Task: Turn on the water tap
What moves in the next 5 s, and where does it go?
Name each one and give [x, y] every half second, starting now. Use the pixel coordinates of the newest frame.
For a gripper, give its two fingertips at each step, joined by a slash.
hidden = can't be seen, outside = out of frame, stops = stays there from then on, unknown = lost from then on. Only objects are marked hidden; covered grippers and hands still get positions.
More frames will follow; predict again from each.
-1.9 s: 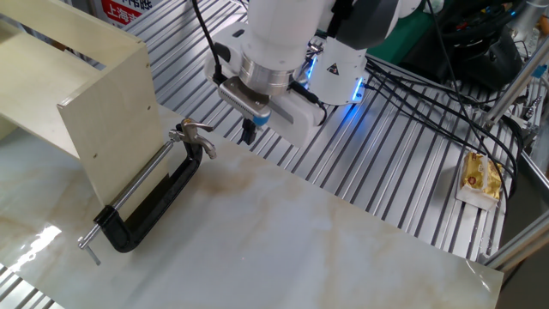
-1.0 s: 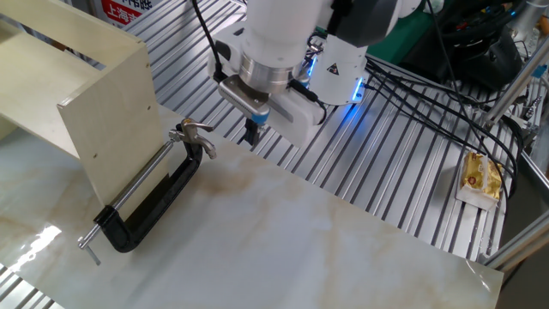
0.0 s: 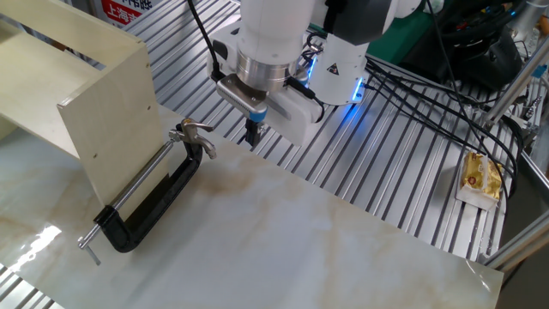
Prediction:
gripper: [253, 142]/[253, 142] [253, 142]/[253, 142] [253, 142]/[253, 142] [254, 142]/[254, 142] [254, 142]/[254, 142] [258, 146]/[258, 146] [243, 148]/[243, 148] [236, 149]/[236, 149] [238, 144]/[238, 144] [239, 132]/[239, 132] [230, 130]/[230, 130]

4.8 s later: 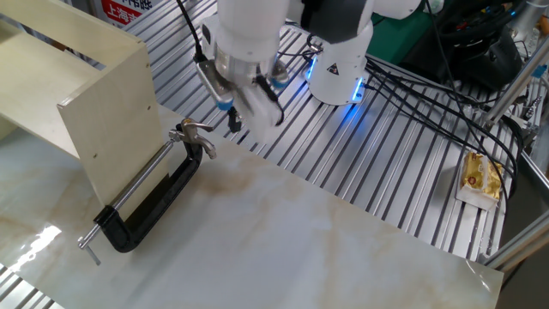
gripper: [236, 129]/[236, 129] [219, 133]/[219, 133] [217, 134]/[217, 134] [211, 141]/[211, 141] [207, 141]/[207, 141] [211, 140]/[211, 140] [209, 138]/[209, 138] [213, 136]/[213, 136] [211, 131]/[211, 131] stops

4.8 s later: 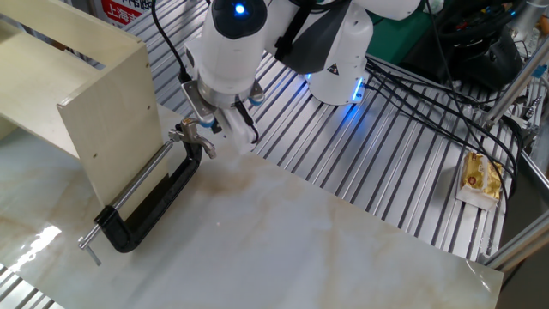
gripper: [216, 130]/[216, 130] [212, 127]/[212, 127] [212, 127]/[212, 127] [212, 123]/[212, 123] [210, 121]/[210, 121] [213, 123]/[213, 123] [219, 120]/[219, 120] [220, 114]/[220, 114] [216, 116]/[216, 116] [213, 117]/[213, 117] [209, 115]/[209, 115]

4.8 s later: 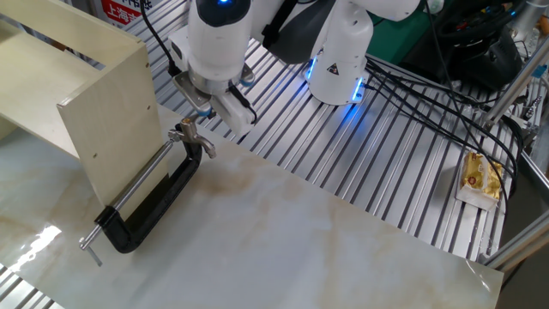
gripper: [211, 116]/[211, 116] [209, 115]/[209, 115] [208, 114]/[208, 114] [207, 113]/[207, 113] [206, 113]/[206, 113] [205, 113]/[205, 113] [204, 112]/[204, 112] [204, 112]/[204, 112] [210, 115]/[210, 115] [221, 122]/[221, 122] [226, 124]/[226, 124]

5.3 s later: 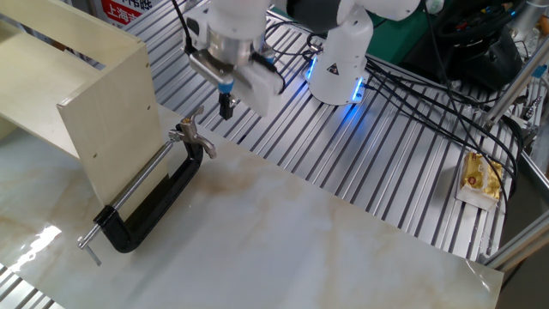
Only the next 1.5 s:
gripper: [226, 117]/[226, 117] [225, 112]/[225, 112] [225, 111]/[225, 111] [235, 110]/[235, 110]

